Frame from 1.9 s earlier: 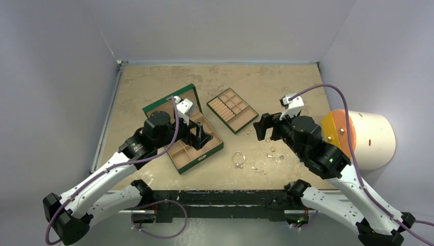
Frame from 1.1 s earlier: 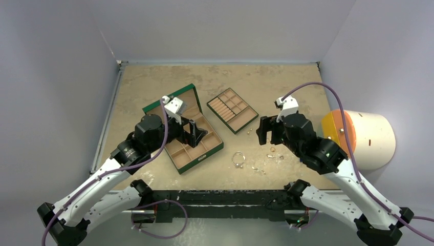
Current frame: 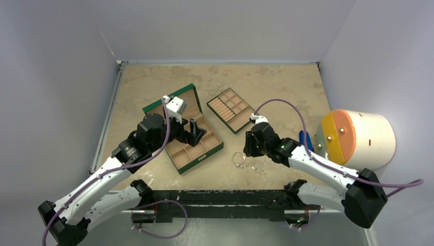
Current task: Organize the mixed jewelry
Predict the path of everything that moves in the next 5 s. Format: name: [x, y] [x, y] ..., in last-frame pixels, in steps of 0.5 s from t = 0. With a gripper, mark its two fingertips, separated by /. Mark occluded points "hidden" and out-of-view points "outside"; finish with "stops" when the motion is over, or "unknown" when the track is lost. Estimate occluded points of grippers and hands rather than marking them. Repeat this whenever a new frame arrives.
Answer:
robot's left gripper: [188, 121]/[206, 130] [189, 121]/[206, 131] [189, 121]/[206, 131] [189, 121]/[206, 131] [189, 121]/[206, 131] [189, 121]/[206, 131] [189, 121]/[206, 131] [189, 121]/[207, 131] [183, 118]/[202, 126] [156, 113]/[179, 114] [143, 113]/[167, 110]
robot's right gripper: [244, 150]/[249, 149] [236, 156]/[242, 155] [233, 163]/[239, 162] [234, 165]/[239, 163] [232, 162]/[238, 159] [232, 163]/[237, 161] [234, 165]/[237, 163] [234, 163]/[236, 162] [231, 152]/[233, 151] [208, 135]/[209, 134] [195, 135]/[196, 134]

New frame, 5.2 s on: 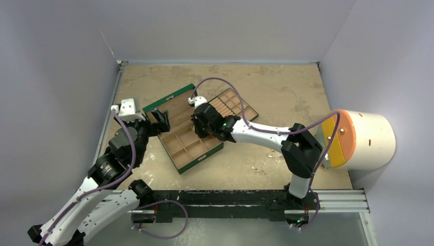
robot's right gripper: [197, 131]/[198, 130] [198, 130]/[199, 129] [198, 128]/[200, 128] [197, 128]/[201, 127] [199, 119]/[205, 117] [230, 127]/[240, 124] [250, 131]/[260, 130] [250, 116]/[259, 115] [241, 108]/[248, 106] [242, 116]/[248, 110] [240, 118]/[242, 108]

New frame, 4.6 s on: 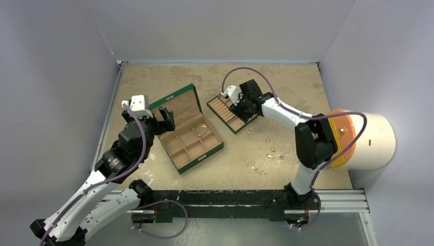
green and beige divided tray: [233, 110] [233, 110] [233, 110] [233, 110] [234, 110] [235, 108] [235, 105] [236, 111] [235, 116] [229, 113] [216, 117]
robot's left gripper: [148, 113]/[172, 111] [148, 113]/[171, 111] [148, 113]/[171, 111] [148, 113]/[171, 111] [148, 113]/[172, 111] [147, 113]/[171, 111] [145, 113]/[169, 110] [144, 113]/[168, 110] [144, 113]/[168, 110] [142, 113]/[166, 109] [136, 115]/[160, 109]
robot's right gripper: [241, 118]/[246, 110] [240, 118]/[241, 107] [237, 117]/[237, 107] [236, 122]/[237, 113] [236, 117]/[236, 116] [235, 116]/[235, 116] [233, 107]/[233, 107] [230, 111]/[230, 111] [227, 116]/[227, 116] [228, 105]/[228, 105] [211, 118]/[211, 118]

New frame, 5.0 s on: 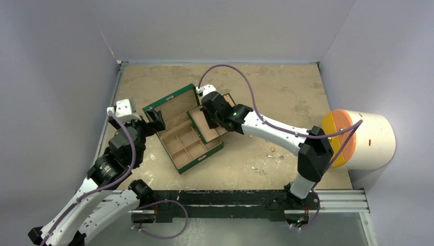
green and beige divided tray: [215, 118] [200, 132] [193, 134] [190, 137] [190, 141] [189, 143] [189, 145] stops
robot's left gripper: [135, 115]/[159, 109] [121, 118]/[145, 108] [115, 120]/[138, 109] [115, 120]/[138, 109] [116, 120]/[138, 109] [116, 120]/[138, 109] [117, 120]/[139, 109] [117, 120]/[139, 109] [119, 119]/[142, 109] [123, 118]/[146, 108] [125, 117]/[149, 108]
robot's right gripper: [210, 119]/[210, 119] [196, 133]/[196, 133] [187, 134]/[187, 134] [184, 139]/[184, 139] [182, 141]/[182, 141] [180, 146]/[180, 146] [181, 147]/[181, 147] [179, 152]/[182, 150] [185, 147]/[191, 144] [215, 139]/[223, 136] [212, 138]/[219, 135]

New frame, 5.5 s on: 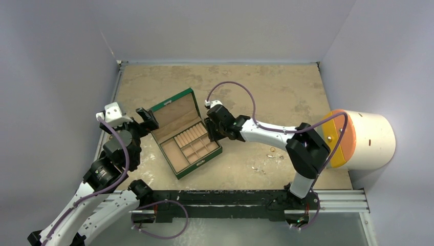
green jewelry box: [183, 134] [183, 133] [187, 130] [204, 116] [210, 113] stops
green and beige divided tray: [190, 147] [190, 147] [194, 144] [210, 130] [214, 127] stops
robot's left gripper: [127, 117]/[150, 108] [127, 117]/[151, 109] [128, 116]/[151, 109] [129, 116]/[153, 109] [132, 116]/[155, 109] [132, 116]/[155, 109] [134, 115]/[158, 109] stops
robot's right gripper: [210, 136]/[216, 134] [211, 136]/[213, 135] [214, 133]/[216, 133] [234, 124]/[236, 124] [237, 124]/[239, 123] [237, 114]/[245, 113] [256, 130]/[266, 131] [265, 141]/[275, 144] [266, 137]/[273, 138] [263, 138]/[268, 138] [263, 139]/[267, 139]

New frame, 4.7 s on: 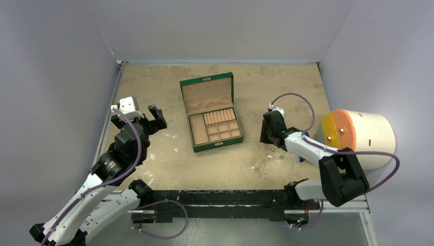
robot's left gripper: [136, 115]/[160, 109] [136, 115]/[160, 109] [136, 115]/[160, 109] [136, 115]/[160, 109] [137, 115]/[161, 109] [143, 115]/[166, 111] [169, 122]/[188, 125] [193, 145]/[205, 151] [200, 158]/[206, 162] [203, 161]/[206, 163] [204, 162]/[205, 162]
robot's right gripper: [262, 138]/[267, 138] [264, 139]/[267, 140] [263, 139]/[264, 139] [262, 138]/[262, 138] [259, 133]/[259, 133] [236, 138]/[236, 138] [213, 158]/[213, 158] [207, 163]/[207, 163] [203, 170]/[203, 170] stops

